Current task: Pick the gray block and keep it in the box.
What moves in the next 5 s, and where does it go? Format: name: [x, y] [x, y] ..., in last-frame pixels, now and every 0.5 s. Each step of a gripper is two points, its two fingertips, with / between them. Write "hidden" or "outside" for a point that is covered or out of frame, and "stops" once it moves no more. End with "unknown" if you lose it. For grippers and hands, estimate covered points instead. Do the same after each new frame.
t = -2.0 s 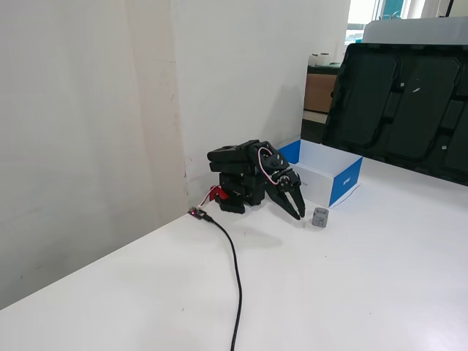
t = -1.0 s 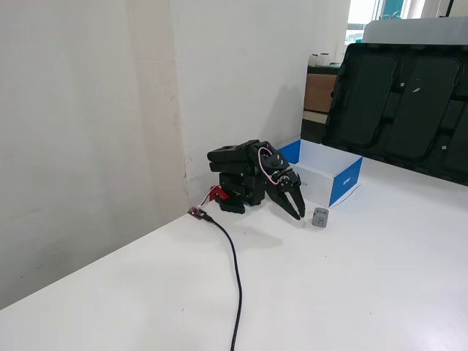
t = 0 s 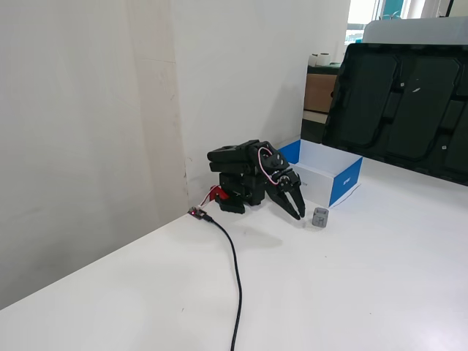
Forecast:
gripper: [300, 221]/[300, 221] [302, 217]/[302, 217] [308, 204]/[309, 204] [308, 196]/[308, 196] [308, 201]/[310, 201] [306, 204]/[323, 205] [306, 210]/[323, 213] [309, 214]/[328, 217] [311, 216]/[330, 219] [312, 217]/[327, 220] [312, 218]/[323, 220]

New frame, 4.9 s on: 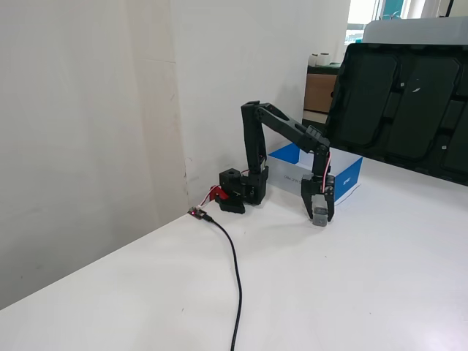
gray block: [320, 216] [325, 211] [328, 183] [332, 155] [331, 142] [321, 161] [314, 174] hidden [314, 174] stops
gripper: [312, 218]/[324, 221] [317, 213]/[328, 215] [337, 183]/[349, 182] [331, 154]/[341, 149] [326, 151]/[334, 146] [322, 149]/[331, 142] [327, 157]/[328, 156] [319, 191]/[319, 191] [302, 209]/[302, 209] [298, 218]/[298, 218] [295, 222]/[295, 222]

